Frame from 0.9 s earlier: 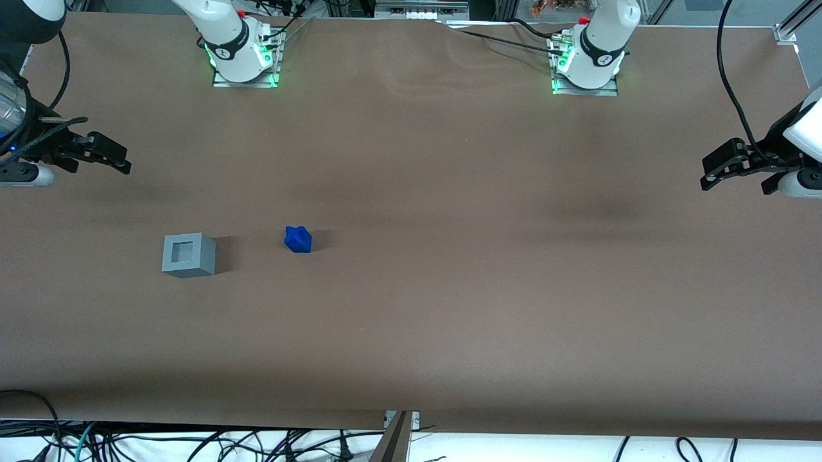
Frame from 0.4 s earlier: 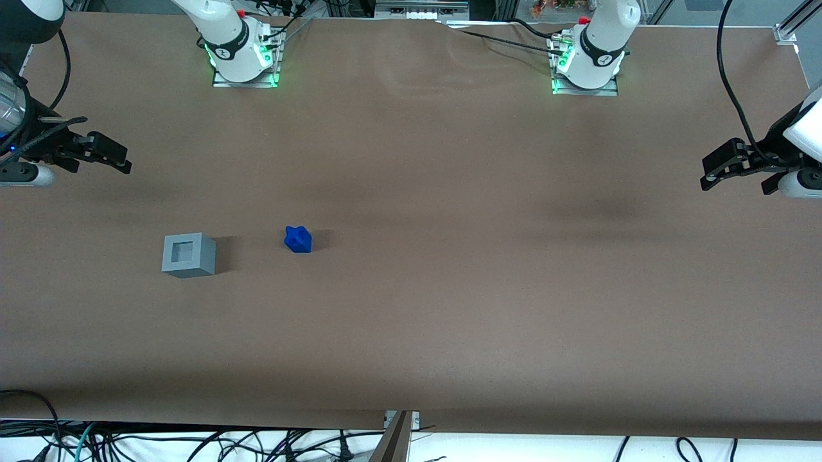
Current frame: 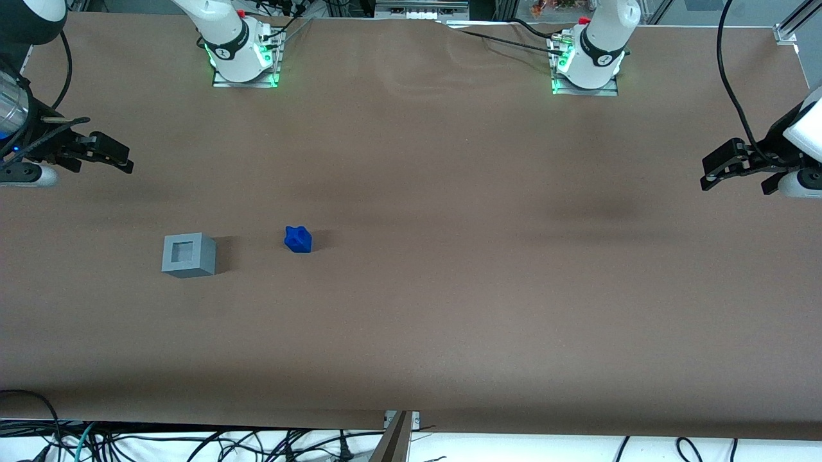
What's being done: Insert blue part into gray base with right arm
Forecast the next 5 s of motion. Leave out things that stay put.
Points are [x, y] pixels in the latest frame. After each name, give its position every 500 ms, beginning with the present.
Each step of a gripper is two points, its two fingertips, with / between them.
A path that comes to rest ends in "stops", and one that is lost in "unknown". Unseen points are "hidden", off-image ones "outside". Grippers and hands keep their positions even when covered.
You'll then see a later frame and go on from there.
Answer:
gripper: [81, 169]/[129, 169] [86, 169]/[133, 169] [91, 168]/[137, 168] [91, 168]/[137, 168] [94, 168]/[139, 168] [118, 174]/[163, 172] [192, 207]/[234, 204] [253, 235]/[289, 233] [277, 239]/[310, 237] [284, 239]/[311, 237] [288, 241]/[306, 240]

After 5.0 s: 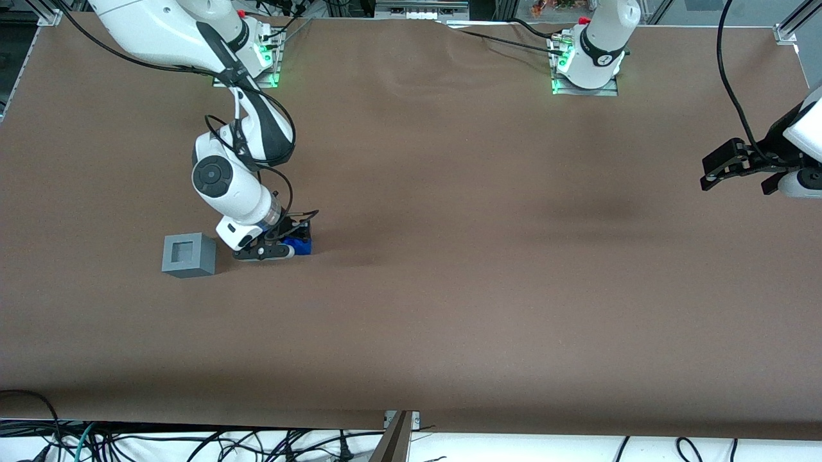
blue part: [298, 241] [224, 243] [160, 244] [163, 251] [173, 248] stops
gripper: [287, 241]/[305, 240] [218, 242]/[239, 240] [146, 243]/[168, 240] [150, 252]/[171, 248] [158, 248]/[178, 244] [161, 248]/[181, 244] [162, 249]/[181, 245] [163, 251]/[182, 247] [162, 252]/[182, 248] [148, 253]/[185, 245] [113, 212]/[155, 203]

